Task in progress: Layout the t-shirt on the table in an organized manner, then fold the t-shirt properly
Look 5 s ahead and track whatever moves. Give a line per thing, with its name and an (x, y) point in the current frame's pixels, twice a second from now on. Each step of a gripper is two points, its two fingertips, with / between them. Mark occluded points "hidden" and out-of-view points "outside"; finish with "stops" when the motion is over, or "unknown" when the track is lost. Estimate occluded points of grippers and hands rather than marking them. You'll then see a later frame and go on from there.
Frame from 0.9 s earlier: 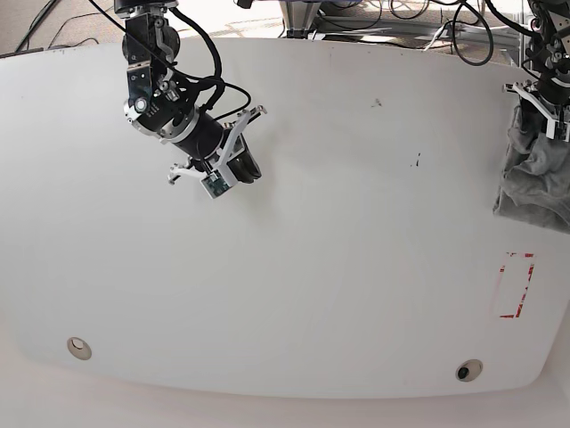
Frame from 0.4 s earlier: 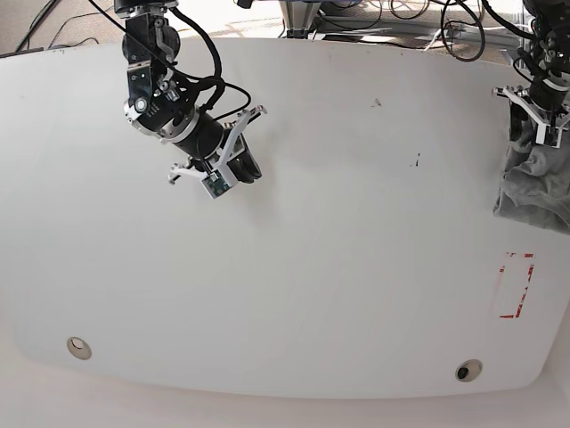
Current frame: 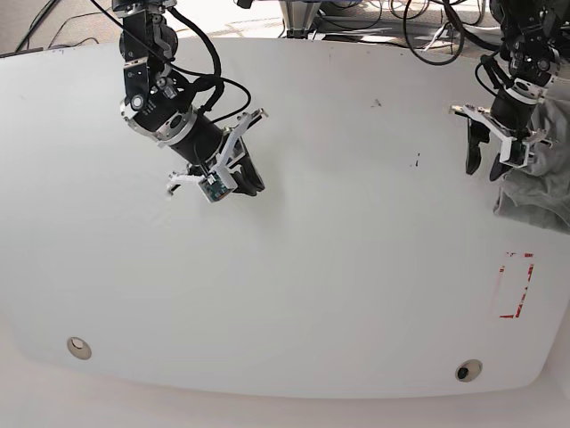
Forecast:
robot's left gripper: (495, 179)/(475, 174) (439, 213)/(418, 209) (424, 158)/(404, 151) (439, 94)/(419, 88) (436, 33)/(416, 26) (435, 5)/outside outside outside (393, 0)/outside (394, 9)/(388, 8) (393, 7)/(392, 7)
robot's right gripper: (257, 189)/(253, 192) (240, 202)/(236, 205) (190, 151)/(185, 153) (189, 80)/(185, 82) (188, 24)/(184, 25) outside outside outside outside (218, 4)/(214, 5) (215, 12)/(212, 12)

